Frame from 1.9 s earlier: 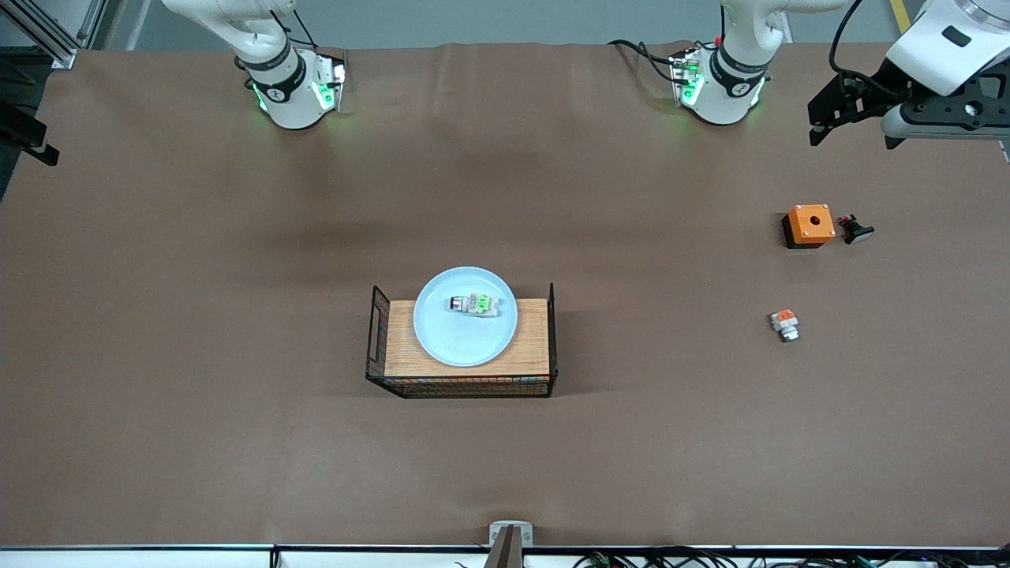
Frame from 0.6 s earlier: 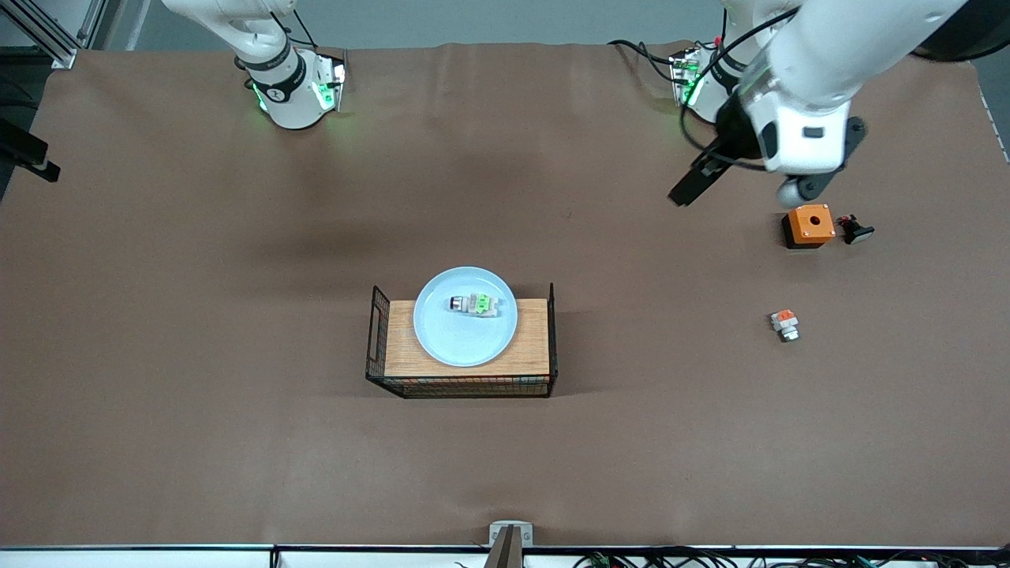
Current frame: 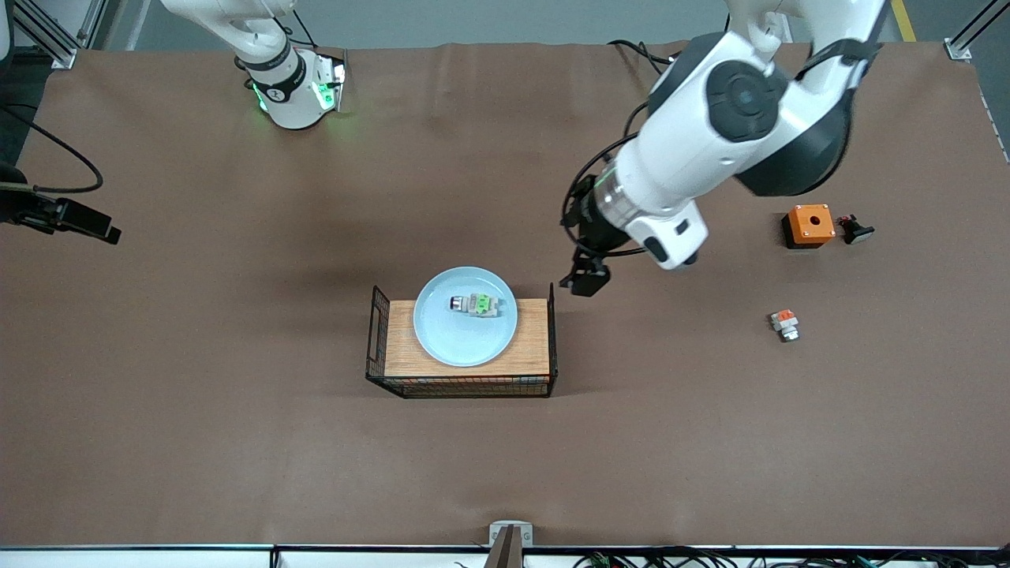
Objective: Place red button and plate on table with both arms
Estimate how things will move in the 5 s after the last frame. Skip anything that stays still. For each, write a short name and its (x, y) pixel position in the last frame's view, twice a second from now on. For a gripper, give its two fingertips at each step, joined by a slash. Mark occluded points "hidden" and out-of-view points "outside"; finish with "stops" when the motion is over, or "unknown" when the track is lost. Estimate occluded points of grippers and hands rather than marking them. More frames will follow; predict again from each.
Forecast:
white and green button switch: (473, 305) (473, 305) (473, 305) (473, 305) (473, 307) (472, 312) (488, 304) (514, 287) (635, 268) (714, 276) (721, 284)
robot's left gripper: (568, 282)/(567, 226) (494, 303)/(497, 254) (484, 321)/(487, 274) (478, 326)/(482, 281) (478, 333)/(482, 290) (473, 331)/(476, 297) (475, 328)/(477, 308) (497, 309)/(503, 288) (642, 273)/(659, 255) (712, 284)/(733, 278) (711, 285)/(730, 285)
robot's right gripper: (56, 228)/(115, 237) (110, 215)/(149, 248) (175, 223)/(203, 264) (232, 246)/(257, 289) (312, 271)/(330, 317) (352, 276)/(368, 320) (354, 251)/(373, 294) (369, 225)/(387, 270) (400, 224)/(399, 273) (418, 234)/(418, 281) (433, 252)/(437, 296)

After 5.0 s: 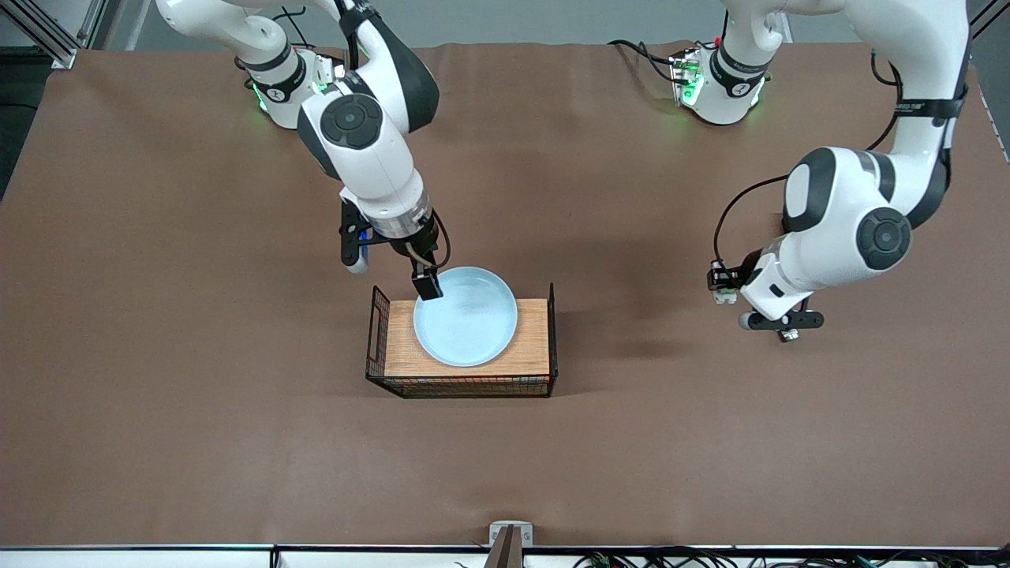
light blue plate: (466, 316) (466, 316) (466, 316) (466, 316) (466, 323) (461, 329) (464, 326) (468, 324) (458, 297) (442, 256) (413, 225)
white and green button switch: (721, 284) (721, 290) (715, 301) (715, 310) stops
robot's left gripper: (712, 286)/(731, 285) (713, 290)/(730, 292) (707, 303)/(724, 305) (707, 311)/(724, 312) (707, 325)/(745, 325) (739, 305)/(783, 302) (784, 240)/(839, 243) (804, 200)/(866, 205) (814, 173)/(879, 179) (818, 164)/(885, 170) (820, 165)/(886, 170)
robot's right gripper: (433, 251)/(437, 295) (430, 264)/(438, 306) (430, 274)/(439, 313) (432, 282)/(438, 308) (436, 288)/(439, 302) (443, 292)/(444, 294) (447, 289)/(447, 291) (454, 283)/(454, 284) (448, 265)/(449, 267) (445, 212)/(446, 214) (390, 169)/(391, 171)

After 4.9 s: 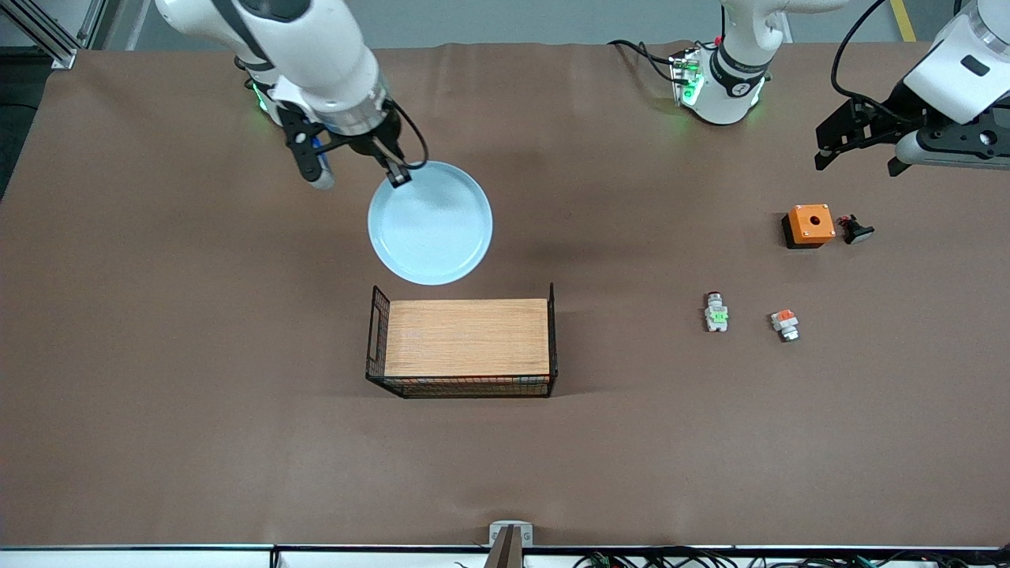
light blue plate: (429, 222) (347, 236) (272, 249) (236, 259) (215, 270) (219, 283) (232, 292) (244, 299) stops
robot's right gripper: (404, 173)/(404, 175) (316, 189)/(318, 190) (217, 221)/(219, 222) (180, 247)/(182, 247) (165, 264)/(167, 264) (177, 289)/(179, 289) (197, 303)/(198, 302) (208, 309)/(209, 309) (206, 315)/(216, 311) (200, 312)/(223, 306) (154, 318)/(185, 311)

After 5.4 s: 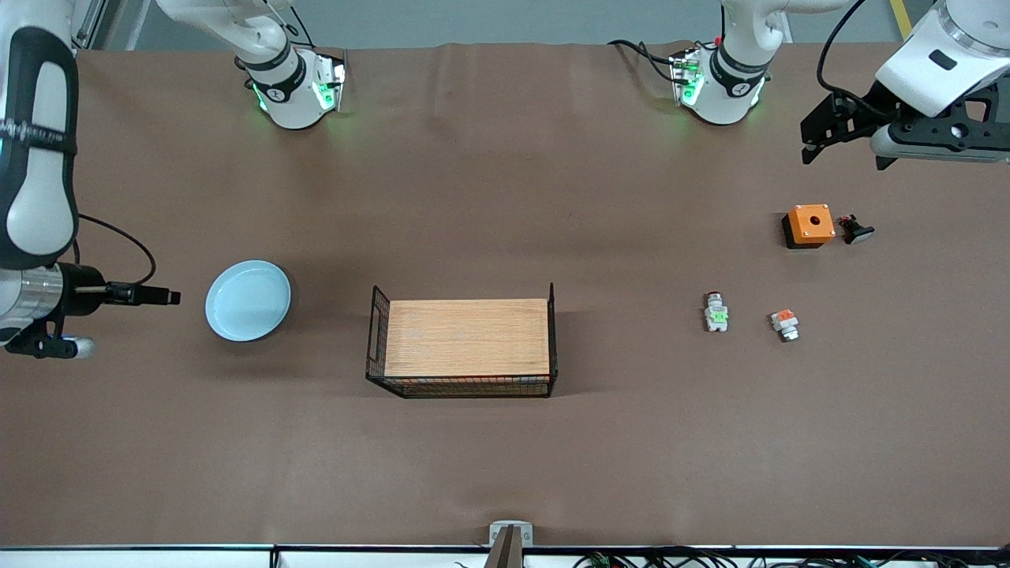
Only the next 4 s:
robot's right gripper: (135, 295)/(177, 298) (124, 237)/(180, 247) (66, 168)/(127, 181) (52, 149)/(114, 155) (44, 143)/(110, 143) (36, 141)/(104, 141) (34, 147)/(102, 147) (32, 152)/(100, 153) (34, 156)/(102, 157)

